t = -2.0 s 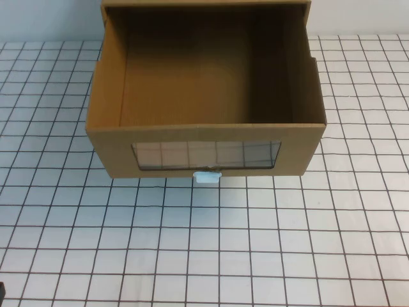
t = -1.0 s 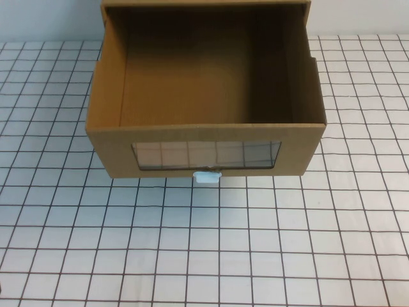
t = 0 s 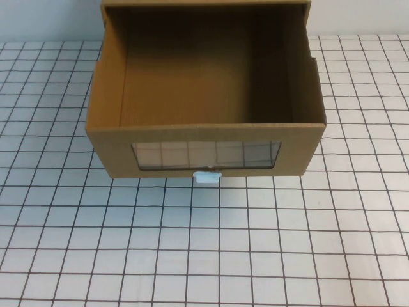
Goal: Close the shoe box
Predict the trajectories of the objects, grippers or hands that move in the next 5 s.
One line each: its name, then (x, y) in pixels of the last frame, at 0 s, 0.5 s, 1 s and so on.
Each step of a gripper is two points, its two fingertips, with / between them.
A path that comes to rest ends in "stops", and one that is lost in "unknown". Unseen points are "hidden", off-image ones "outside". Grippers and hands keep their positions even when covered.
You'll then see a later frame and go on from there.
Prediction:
brown cardboard shoe box drawer: (206, 92) (206, 92) (206, 92) (206, 92) (206, 92) (206, 92) (206, 92) (204, 93) (203, 81) (208, 58) (207, 48)
robot's right gripper: outside outside outside outside outside outside (306, 170)/(306, 170) (182, 218)/(182, 218) (130, 160)/(130, 160) (161, 92)/(161, 92) (116, 102)/(116, 102)

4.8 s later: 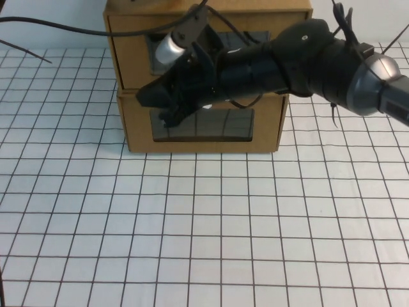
brown cardboard shoe box drawer: (208, 52) (204, 42) stops
robot's right gripper: (145, 98)/(145, 98) (147, 63)/(147, 63) outside outside outside outside outside outside outside outside outside

